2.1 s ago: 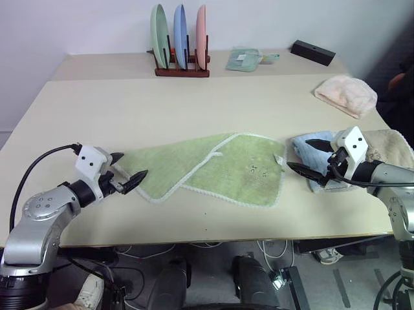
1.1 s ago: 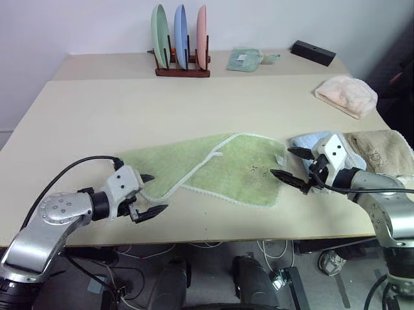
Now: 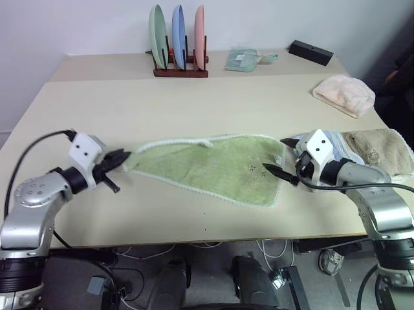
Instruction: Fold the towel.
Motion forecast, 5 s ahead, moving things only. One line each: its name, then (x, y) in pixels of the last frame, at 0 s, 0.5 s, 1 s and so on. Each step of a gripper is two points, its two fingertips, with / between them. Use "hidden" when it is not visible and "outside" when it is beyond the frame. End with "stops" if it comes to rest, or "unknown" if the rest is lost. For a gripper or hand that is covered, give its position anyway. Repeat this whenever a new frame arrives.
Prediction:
green towel: (212, 166) (205, 169) (203, 169) (200, 150) (182, 89) (187, 136) (191, 162) (191, 167) stops
left gripper: (125, 150)/(131, 152) (111, 162)/(116, 165) (108, 160)/(113, 163) (103, 126)/(109, 129) (78, 98)/(83, 100) (92, 136)/(98, 139) (100, 155)/(106, 158) (96, 148)/(108, 153) (83, 134)/(106, 141) (141, 143)/(161, 164) (190, 163)/(203, 192)
right gripper: (279, 140)/(262, 164) (282, 132)/(269, 153) (267, 139)/(265, 148) (274, 120)/(272, 124) (280, 83)/(279, 86) (271, 129)/(269, 132) (271, 146)/(270, 150) (280, 144)/(272, 153) (295, 135)/(279, 153) (285, 166)/(266, 175) (269, 172)/(260, 173)

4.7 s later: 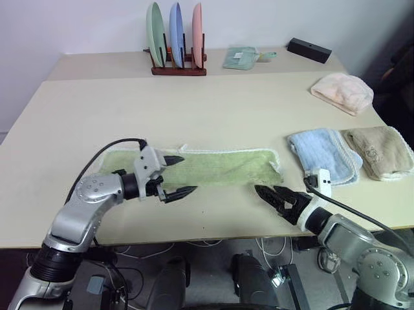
green towel: (190, 167) (190, 165) (202, 163) (192, 165) (180, 167) (180, 167) (181, 168) (181, 168) (181, 168) (183, 168) (161, 161)
left gripper: (185, 159)/(198, 187) (194, 166)/(206, 196) (184, 162)/(198, 189) (170, 157)/(185, 182) (158, 153)/(175, 176) (156, 152)/(173, 175) (155, 156)/(172, 178) (140, 179)/(157, 186) (129, 189)/(140, 186) (127, 175)/(131, 174) (98, 137)/(102, 136)
right gripper: (273, 186)/(255, 185) (266, 163)/(263, 165) (284, 146)/(280, 147) (242, 156)/(239, 159) (207, 161)/(202, 170) (230, 147)/(228, 150) (194, 153)/(193, 156) (208, 138)/(201, 156) (217, 130)/(205, 160) (214, 141)/(202, 172) (227, 152)/(214, 180)

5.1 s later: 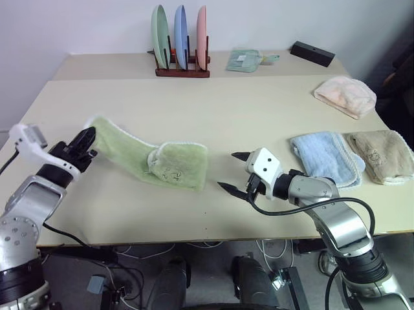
green towel: (156, 159) (172, 163) (178, 165) (177, 166) (176, 168) (175, 167) (175, 167) (181, 165) (91, 157) (54, 155) (56, 154)
left gripper: (91, 127)/(95, 127) (166, 161)/(171, 165) (165, 151)/(175, 156) (166, 149)/(174, 154) (176, 158)/(182, 162) (134, 138)/(153, 139) (162, 161)/(167, 162) (165, 163)/(169, 163) (84, 161)/(88, 162) (21, 156)/(30, 160) (1, 119)/(12, 127)
right gripper: (231, 154)/(217, 182) (234, 160)/(219, 186) (231, 154)/(223, 169) (203, 158)/(201, 163) (193, 167)/(192, 170) (213, 147)/(201, 165) (217, 153)/(204, 182) (225, 154)/(210, 181) (228, 153)/(213, 181) (229, 156)/(215, 182) (232, 158)/(217, 183)

